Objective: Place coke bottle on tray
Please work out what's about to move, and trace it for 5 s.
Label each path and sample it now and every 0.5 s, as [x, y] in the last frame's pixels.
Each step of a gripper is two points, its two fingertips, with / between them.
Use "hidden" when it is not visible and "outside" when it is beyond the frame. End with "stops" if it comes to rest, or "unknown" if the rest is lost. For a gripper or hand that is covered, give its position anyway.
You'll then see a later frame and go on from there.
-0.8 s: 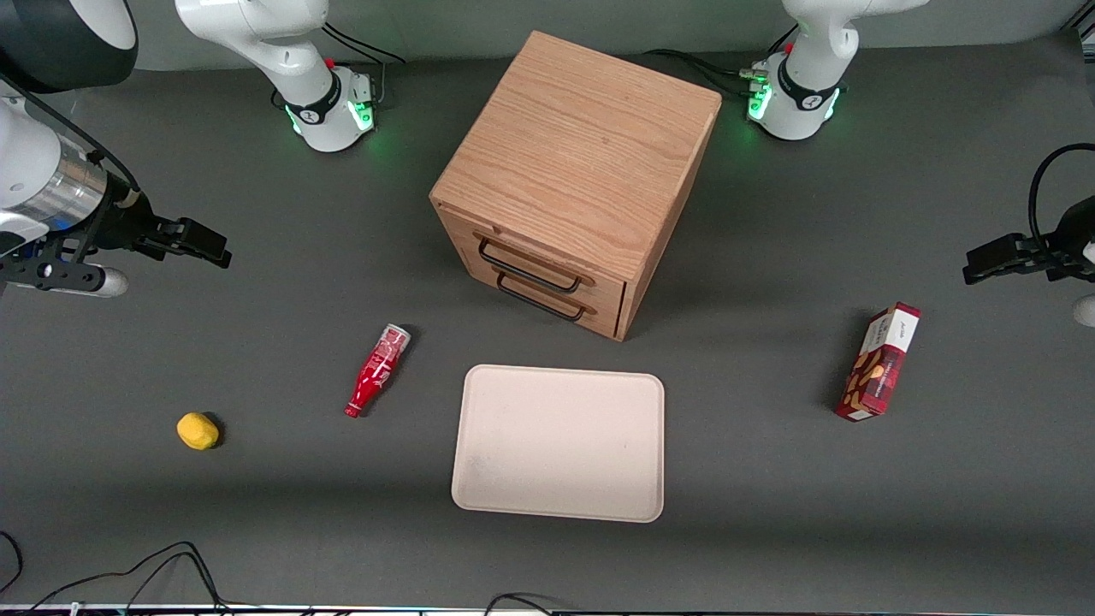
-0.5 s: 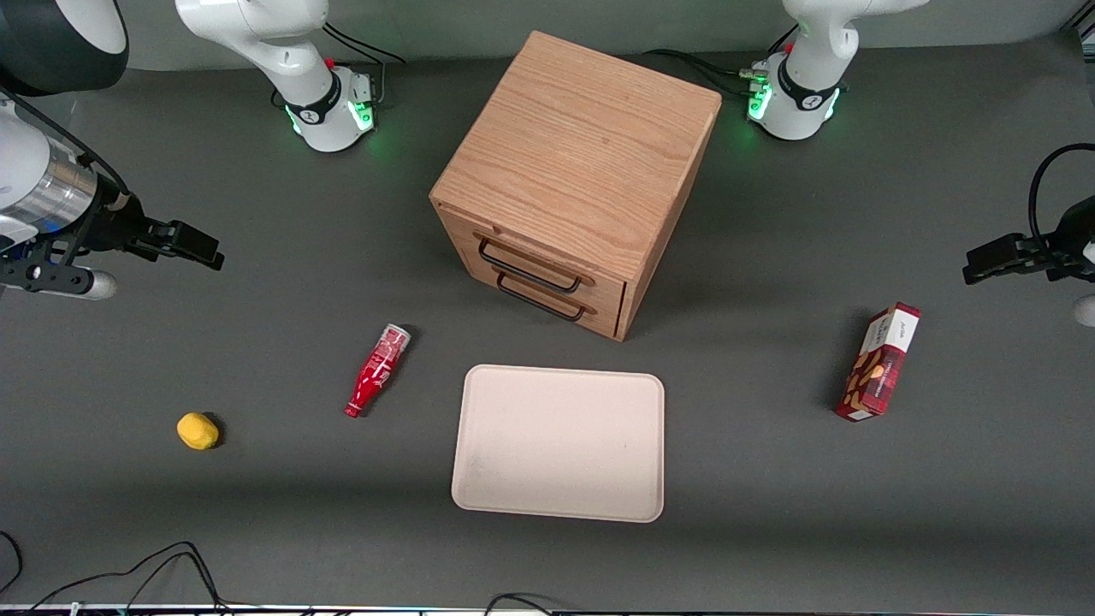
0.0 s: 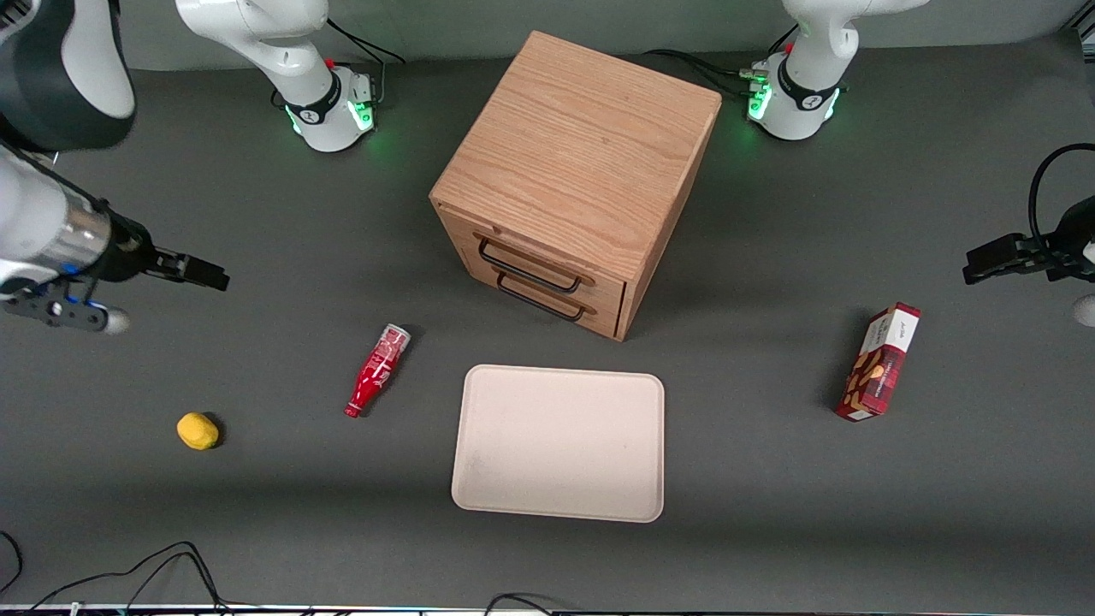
red coke bottle: [378, 370] [378, 370] [378, 370] [378, 370] [378, 370] [378, 370] [377, 371] [373, 371] [302, 340] [231, 308] [354, 392]
gripper: [171, 272]/[226, 284] [278, 333]/[321, 355] [348, 342]/[384, 365] [365, 350]/[400, 372] [366, 350]/[401, 373] [368, 351]/[400, 372] [375, 356]/[394, 369] [368, 356]/[388, 369] [300, 318]/[324, 333] [232, 288]/[262, 303] [347, 384]/[376, 394]

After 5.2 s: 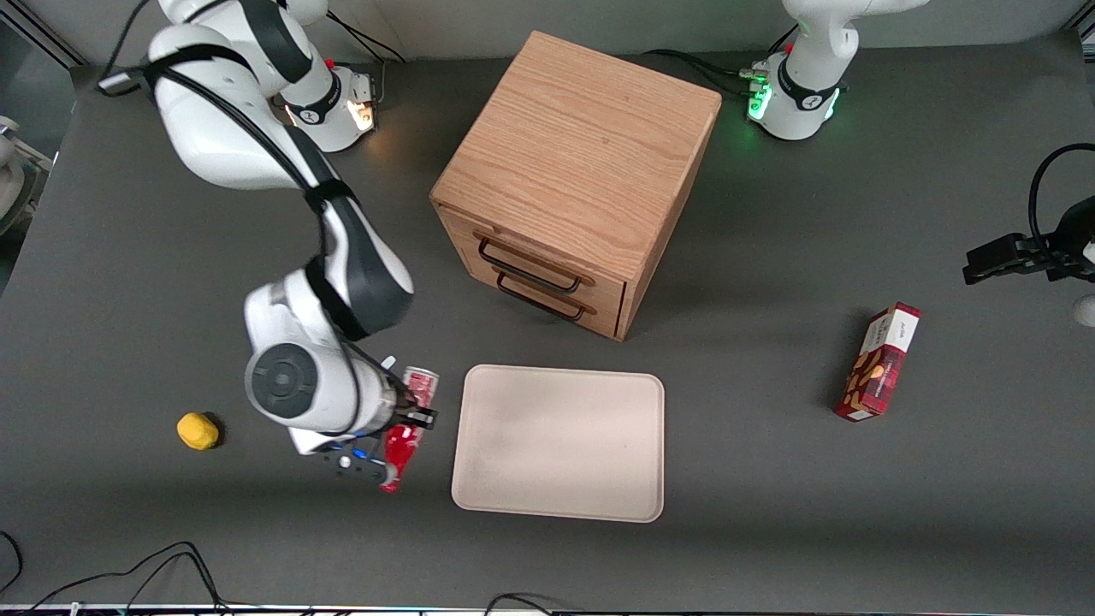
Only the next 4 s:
red coke bottle: [407, 428] [455, 440] [469, 445] stops
gripper: [400, 409]/[429, 418] [446, 422]/[473, 427] [458, 431]/[485, 434] [458, 432]/[489, 435] [450, 433]/[495, 437] [440, 429]/[487, 434] [366, 391]/[418, 398] [211, 305]/[270, 311] [142, 287]/[204, 284]

